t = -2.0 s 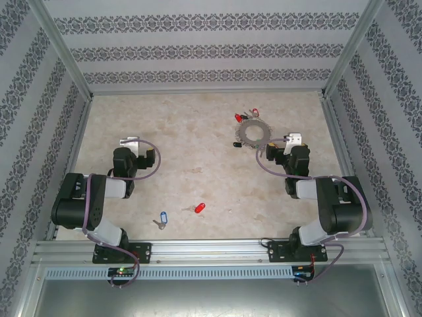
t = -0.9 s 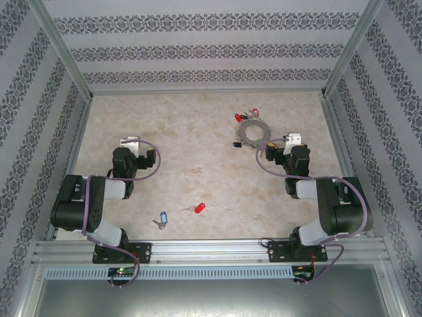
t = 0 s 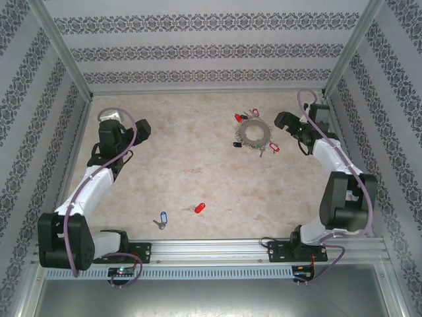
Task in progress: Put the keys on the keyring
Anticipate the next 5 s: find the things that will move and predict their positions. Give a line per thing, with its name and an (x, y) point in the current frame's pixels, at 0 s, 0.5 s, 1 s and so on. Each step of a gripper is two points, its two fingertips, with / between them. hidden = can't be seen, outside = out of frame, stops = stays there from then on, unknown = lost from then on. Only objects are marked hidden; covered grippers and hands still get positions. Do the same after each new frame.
large metal keyring disc with keys: (254, 133) (254, 133) (254, 133) (254, 133) (251, 136) (236, 148) (217, 162) (209, 168) (209, 168) (205, 170) (203, 172)
robot's left gripper: (124, 133)/(144, 124) (158, 135)/(176, 128) (164, 138)/(182, 132) (162, 139)/(182, 136) (161, 140)/(181, 137) (160, 139)/(180, 136) (158, 140)/(179, 137) (170, 151)/(187, 147) (185, 155)/(198, 151) (189, 160)/(200, 157) (190, 160)/(197, 158)
robot's right gripper: (279, 120)/(296, 130) (261, 119)/(276, 127) (254, 122)/(267, 130) (244, 122)/(255, 128) (235, 132)/(246, 137) (223, 145)/(236, 149) (194, 164)/(207, 167) (227, 143)/(237, 148) (222, 157)/(230, 160) (216, 161)/(222, 164) (211, 163)/(215, 165)

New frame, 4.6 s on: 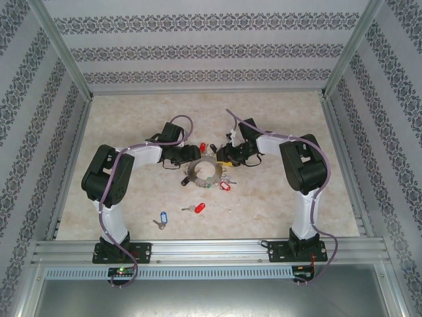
large metal keyring disc with keys: (204, 171) (202, 172) (201, 174) (200, 173) (202, 172) (208, 169) (208, 159) (202, 149) stops
robot's left gripper: (189, 160)/(199, 157) (190, 160)/(196, 158) (184, 160)/(196, 156) (179, 166)/(193, 162) (190, 166)/(200, 164) (198, 166)/(199, 166) (194, 153)/(195, 153) (185, 144)/(185, 144) (191, 135)/(191, 135) (191, 131)/(191, 131) (188, 137)/(188, 137)
robot's right gripper: (216, 161)/(221, 164) (211, 162)/(214, 164) (213, 164)/(213, 164) (213, 157)/(213, 157) (213, 156)/(213, 156) (217, 155)/(217, 155) (232, 138)/(238, 141) (247, 144)/(254, 140) (236, 162)/(240, 157) (232, 154)/(233, 151) (225, 156)/(227, 152)

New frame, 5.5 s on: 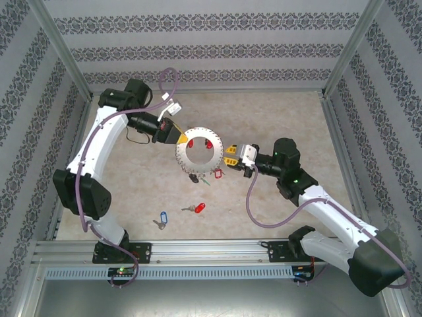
large metal keyring disc with keys: (199, 151) (197, 154) (193, 155) (192, 156) (192, 156) (192, 152) (193, 148) (193, 145) (193, 142) (192, 138) (192, 137)
robot's left gripper: (186, 139)/(186, 140) (183, 142)/(183, 143) (178, 145)/(178, 146) (176, 147)/(176, 148) (176, 147)/(176, 148) (176, 146)/(176, 146) (176, 140)/(176, 141) (176, 138)/(176, 139) (176, 136)/(176, 137) (175, 134)/(175, 134) (174, 132)/(174, 133)
robot's right gripper: (223, 158)/(224, 152) (227, 161)/(229, 156) (220, 170)/(221, 165) (217, 166)/(218, 162) (218, 166)/(219, 162) (216, 173)/(217, 169) (207, 180)/(209, 176) (202, 171)/(204, 166) (201, 165)/(203, 161) (203, 167)/(205, 163) (202, 159)/(205, 156)

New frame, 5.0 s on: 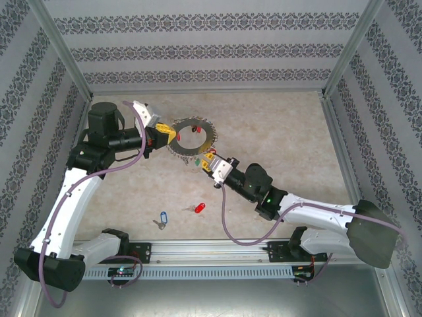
large metal keyring disc with keys: (192, 137) (191, 136) (191, 135) (190, 135) (190, 134) (189, 134) (188, 133) (194, 140) (207, 165) (213, 158) (211, 167)
robot's left gripper: (174, 132)/(174, 133) (173, 131)/(173, 132) (172, 131)/(173, 131) (172, 131)/(173, 131) (172, 131)/(172, 131) (171, 130)/(172, 131) (170, 129)/(171, 130) (174, 133)/(174, 133) (175, 143)/(179, 142) (175, 141)/(180, 145) (193, 145)/(196, 152)
robot's right gripper: (202, 159)/(205, 156) (203, 158)/(206, 154) (201, 158)/(204, 154) (201, 155)/(204, 151) (199, 155)/(203, 150) (200, 151)/(203, 148) (202, 149)/(202, 149) (211, 150)/(211, 150) (218, 154)/(219, 154) (222, 152)/(222, 152) (215, 154)/(215, 154)

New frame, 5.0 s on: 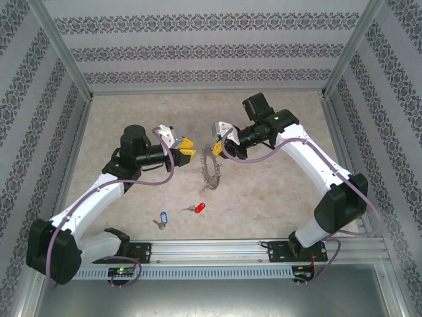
robot's left gripper: (193, 145)/(196, 152) (206, 149)/(207, 156) (206, 150)/(207, 157) (206, 154)/(207, 160) (208, 149)/(209, 155) (207, 152)/(208, 158) (209, 156)/(209, 157) (213, 160)/(213, 161) (212, 163)/(212, 163) stops
robot's right gripper: (215, 154)/(215, 154) (211, 157)/(210, 157) (211, 157)/(211, 157) (210, 156)/(210, 156) (210, 156)/(210, 156) (210, 156)/(210, 156) (211, 158)/(211, 158) (215, 163)/(215, 162) stops

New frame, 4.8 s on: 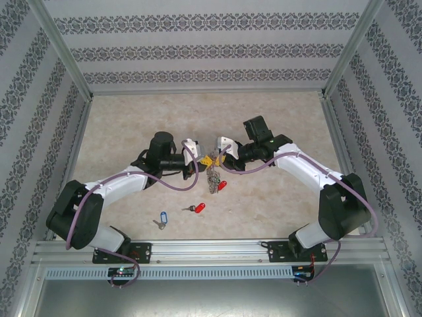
large metal keyring disc with keys: (213, 173) (213, 173) (213, 173) (213, 173) (213, 173) (213, 173) (213, 173) (213, 173) (213, 172) (208, 162) (192, 144)
robot's left gripper: (212, 163)/(212, 163) (212, 162)/(212, 165) (212, 162)/(213, 167) (213, 162)/(213, 165) (213, 161)/(214, 164) (213, 164)/(213, 164) (213, 163)/(213, 165) (213, 164)/(213, 165) (213, 163)/(213, 163) (205, 147)/(205, 147) (185, 132)/(185, 133)
robot's right gripper: (216, 164)/(216, 164) (217, 164)/(217, 164) (217, 165)/(217, 164) (217, 165)/(217, 164) (217, 165)/(217, 164) (217, 164)/(217, 164) (217, 164)/(217, 164) (217, 164)/(217, 164) (217, 165)/(217, 162) (216, 163)/(219, 158) (200, 206)/(203, 203)

